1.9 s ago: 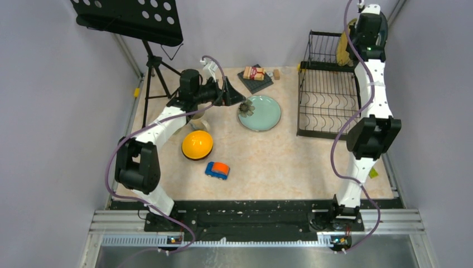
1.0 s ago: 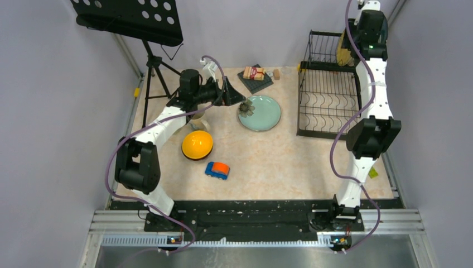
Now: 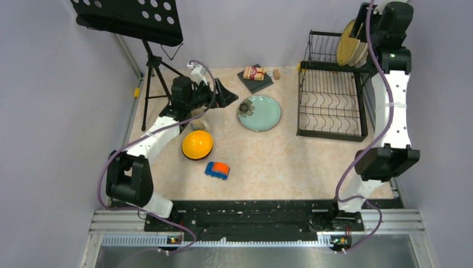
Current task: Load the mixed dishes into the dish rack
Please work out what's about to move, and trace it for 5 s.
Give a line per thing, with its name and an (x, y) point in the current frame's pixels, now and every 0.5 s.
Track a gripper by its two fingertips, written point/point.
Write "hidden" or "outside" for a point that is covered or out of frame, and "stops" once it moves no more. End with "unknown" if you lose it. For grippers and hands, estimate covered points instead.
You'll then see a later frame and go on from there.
robot's left gripper: (223, 97)/(237, 96) (219, 93)/(233, 91) (216, 88)/(230, 86) (213, 79)/(224, 76) (221, 86)/(233, 83) (229, 102)/(244, 100) (235, 116)/(249, 114) (235, 120)/(248, 118) (237, 119)/(246, 117) (241, 119)/(248, 117) (245, 119)/(248, 117)
robot's right gripper: (356, 24)/(374, 25) (326, 65)/(340, 70) (301, 92)/(313, 96) (284, 108)/(297, 112) (283, 109)/(297, 114) (280, 110)/(293, 115) (279, 110)/(292, 115) (279, 110)/(291, 116) stops

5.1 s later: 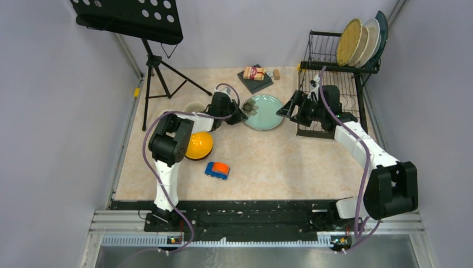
mint green flower plate: (262, 113) (264, 119) (264, 125) (264, 128) (264, 128) (264, 128) (263, 128) (262, 128) (260, 127) (257, 126) (255, 124)
robot's right gripper: (277, 113)/(289, 118) (276, 114)/(288, 119) (274, 116)/(286, 122) (274, 119)/(286, 125) (271, 134)/(286, 138) (272, 130)/(289, 133) (269, 131)/(286, 133) (266, 130)/(282, 132) (264, 129)/(279, 131) (263, 130)/(278, 131) (258, 124)/(273, 126)

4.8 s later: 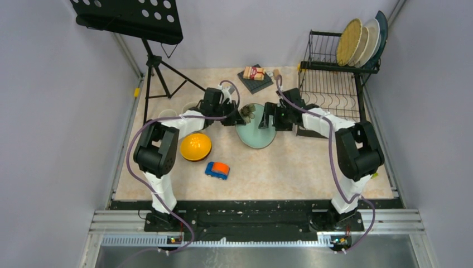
mint green flower plate: (256, 126) (253, 121) (252, 112) (254, 100) (256, 99) (255, 98) (255, 97) (255, 99) (258, 105) (269, 104) (286, 88)
robot's left gripper: (244, 123)/(245, 123) (240, 121)/(241, 120) (238, 111)/(240, 110) (241, 96)/(242, 96) (241, 95)/(242, 95) (240, 95)/(241, 95) (241, 95)/(241, 95) (240, 95)/(241, 95) (237, 97)/(242, 97) (231, 97)/(241, 98) (230, 97)/(241, 100)
robot's right gripper: (259, 127)/(275, 129) (261, 121)/(277, 124) (268, 111)/(283, 115) (261, 105)/(271, 109) (261, 104)/(269, 107) (263, 100)/(268, 102) (265, 100)/(267, 101) (265, 101)/(266, 101) (269, 107)/(270, 108) (280, 110)/(282, 110) (297, 90)/(299, 90)

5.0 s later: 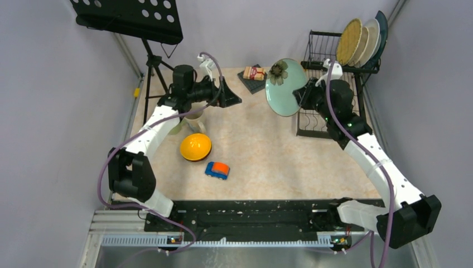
mint green flower plate: (287, 87) (310, 55) (327, 36) hidden (340, 36) (338, 38) stops
robot's right gripper: (296, 91)/(299, 91) (321, 60)/(324, 60) (338, 43)/(341, 43) (349, 35)/(352, 36) (347, 42)/(350, 42) (346, 41)/(349, 41) (343, 41)/(345, 41) (341, 43)/(344, 43) (340, 40)/(346, 41) (338, 36)/(348, 37) (337, 23)/(353, 25)

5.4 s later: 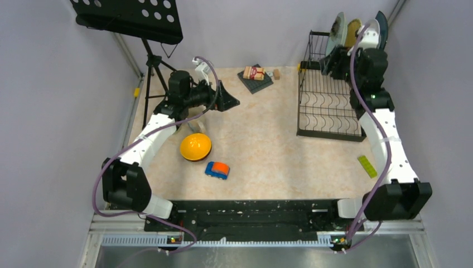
mint green flower plate: (336, 38) (336, 38) (336, 38) (336, 38) (330, 41) (321, 44) (313, 49) (304, 56) stops
black wire dish rack: (335, 85) (335, 85) (335, 85) (335, 85) (328, 88) (319, 92) (311, 97) (303, 103) stops
yellow plate: (349, 42) (349, 42) (349, 42) (349, 42) (342, 45) (334, 49) (326, 54) (318, 61) stops
small beige plate: (358, 46) (358, 46) (358, 46) (358, 46) (352, 50) (343, 55) (335, 60) (327, 67) stops
white plate: (367, 43) (367, 43) (367, 43) (367, 43) (360, 47) (351, 53) (343, 58) (335, 65) stops
dark teal plate: (375, 40) (375, 40) (375, 40) (375, 40) (369, 44) (361, 49) (353, 55) (345, 62) stops
robot's left gripper: (227, 99)/(239, 102) (228, 99)/(240, 101) (229, 100)/(241, 102) (229, 100)/(241, 102) (229, 100)/(241, 102) (229, 98)/(241, 100) (226, 97)/(239, 100) (214, 100)/(230, 104) (197, 105)/(217, 108) (182, 108)/(204, 107) (175, 115)/(196, 110)
robot's right gripper: (322, 60)/(336, 61) (306, 99)/(318, 102) (296, 120)/(306, 125) (287, 123)/(297, 127) (277, 125)/(288, 127) (261, 129)/(272, 129) (251, 136)/(261, 135) (244, 148)/(253, 145) (245, 148)/(256, 143) (245, 142)/(256, 138) (241, 158)/(250, 154)

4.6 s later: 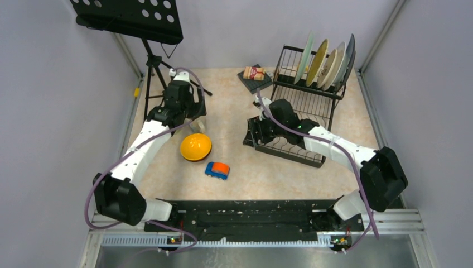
cream mug: (195, 118) (195, 118) (195, 118) (195, 118) (196, 118) (197, 118) (203, 118) (205, 119) (207, 121) stops
robot's left gripper: (179, 109)/(201, 107) (176, 115)/(197, 110) (178, 119)/(197, 114) (180, 120)/(198, 115) (185, 120)/(197, 116) (188, 120)/(194, 118) (191, 120)/(198, 118) (194, 120)/(197, 119) (196, 119)/(197, 119) (201, 120)/(202, 119) (199, 116)/(200, 116)
robot's right gripper: (243, 143)/(254, 138) (243, 158)/(253, 154) (251, 156)/(264, 152) (254, 153)/(266, 150) (252, 150)/(265, 147) (250, 147)/(263, 144) (250, 147)/(262, 144) (250, 147)/(262, 144) (247, 143)/(260, 140) (243, 140)/(254, 138) (237, 132)/(249, 130)

